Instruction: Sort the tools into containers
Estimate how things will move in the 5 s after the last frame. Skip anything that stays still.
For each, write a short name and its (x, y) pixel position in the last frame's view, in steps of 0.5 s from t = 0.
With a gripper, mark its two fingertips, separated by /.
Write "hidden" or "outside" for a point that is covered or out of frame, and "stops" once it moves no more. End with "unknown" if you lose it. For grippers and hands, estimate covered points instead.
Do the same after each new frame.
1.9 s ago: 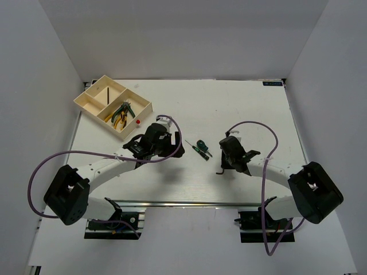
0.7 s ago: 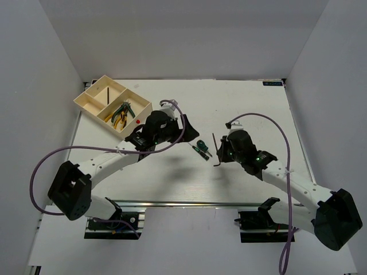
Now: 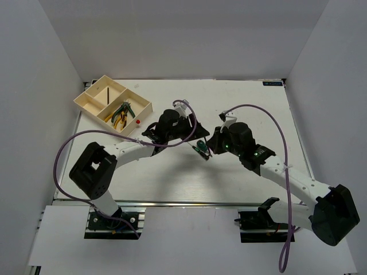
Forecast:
dark L-shaped hex key: (206, 142) (201, 139) (174, 115) (140, 88) (112, 79) (106, 83) (108, 89) (110, 91) hidden (111, 92) (111, 92)
robot's left gripper: (203, 135)/(209, 133) (206, 132)/(206, 132) (178, 107)/(178, 107) (141, 78)/(141, 78) (107, 65)/(107, 65) (97, 73)/(97, 73) (102, 88)/(102, 88) (101, 88)/(112, 85) (126, 82)/(142, 78) (129, 131)/(145, 128) (128, 134)/(144, 131)
robot's right gripper: (207, 143)/(207, 143) (202, 141)/(207, 140) (209, 142)/(218, 140) (214, 150)/(223, 148) (216, 158)/(225, 155) (214, 158)/(223, 155) (214, 159)/(223, 156) (214, 160)/(223, 156) (215, 157)/(223, 154) (212, 157)/(218, 155) (208, 157)/(214, 154)

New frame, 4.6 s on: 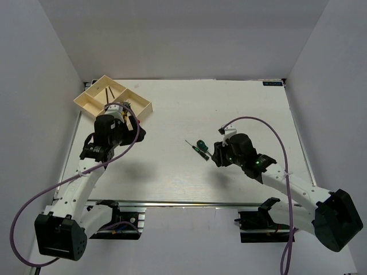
slim green-black screwdriver: (198, 151) (198, 151) (198, 151) (198, 151) (194, 148) (179, 137) (162, 131) (154, 132) (149, 127) (136, 116) (105, 97)
robot's left gripper: (128, 134)/(144, 131) (128, 135)/(144, 131) (128, 135)/(145, 132) (129, 135)/(145, 132) (131, 136)/(147, 133) (144, 133)/(157, 129) (151, 129)/(162, 125) (157, 126)/(159, 125) (153, 126)/(154, 125) (134, 106)/(135, 106) (98, 87)/(99, 86)
robot's right gripper: (212, 157)/(218, 155) (207, 158)/(213, 155) (204, 159)/(210, 156) (200, 157)/(205, 154) (200, 156)/(200, 156) (184, 145)/(185, 144) (164, 136)/(165, 135) (157, 139)/(158, 138) (160, 142)/(165, 138) (191, 151)/(200, 146) (206, 158)/(216, 153)

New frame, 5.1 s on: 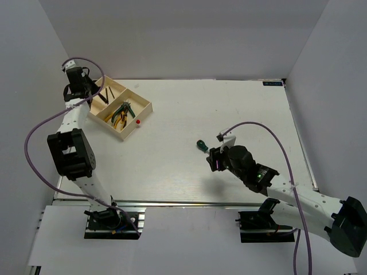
slim green-black screwdriver: (99, 94) (91, 103) (89, 102) (91, 109) stops
robot's left gripper: (95, 88)/(96, 87) (87, 98)/(88, 98) (85, 97)/(86, 96) (85, 106)/(92, 100) (87, 87)/(101, 77) (146, 117)/(160, 114) (178, 143)/(194, 143) (191, 146)/(208, 145) (191, 150)/(208, 148) (193, 147)/(209, 145) (197, 149)/(203, 148)
robot's right gripper: (207, 158)/(217, 153) (209, 162)/(220, 157) (209, 163)/(220, 158) (210, 163)/(220, 158) (214, 162)/(225, 158) (218, 162)/(229, 159) (220, 163)/(231, 161) (221, 165)/(231, 164) (221, 167)/(232, 166) stops

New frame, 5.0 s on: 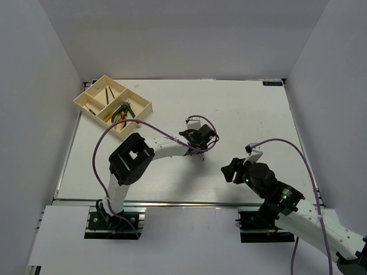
stubby green screwdriver: (199, 149) (189, 152) (179, 136) (155, 119) (132, 111) (107, 108) (94, 107) (91, 107) hidden hidden hidden
robot's left gripper: (196, 149)/(202, 148) (185, 151)/(192, 151) (175, 135)/(182, 134) (152, 118)/(158, 116) (128, 109)/(134, 106) (106, 109)/(111, 105) (92, 109)/(97, 105) (86, 105)/(91, 101) (85, 104)/(90, 101) (85, 106)/(90, 102) (79, 102)/(93, 91)
robot's right gripper: (222, 168)/(232, 167) (222, 170)/(231, 168) (221, 171)/(231, 169) (220, 172)/(230, 170) (219, 172)/(229, 170) (218, 172)/(228, 170) (216, 171)/(226, 169) (213, 172)/(223, 169) (212, 172)/(223, 169) (211, 172)/(222, 169) (212, 168)/(224, 165)

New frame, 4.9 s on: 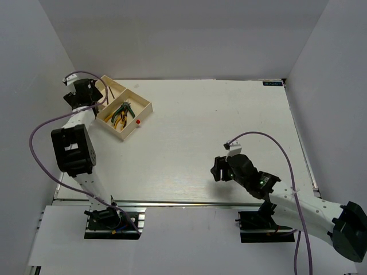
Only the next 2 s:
robot's left gripper: (80, 104)/(93, 94) (83, 104)/(99, 94) (108, 145)/(123, 137) (113, 149)/(127, 141) (114, 150)/(128, 142)
robot's right gripper: (211, 170)/(222, 166) (216, 161)/(232, 157) (220, 162)/(236, 160) (224, 164)/(240, 163) (225, 164)/(240, 163)

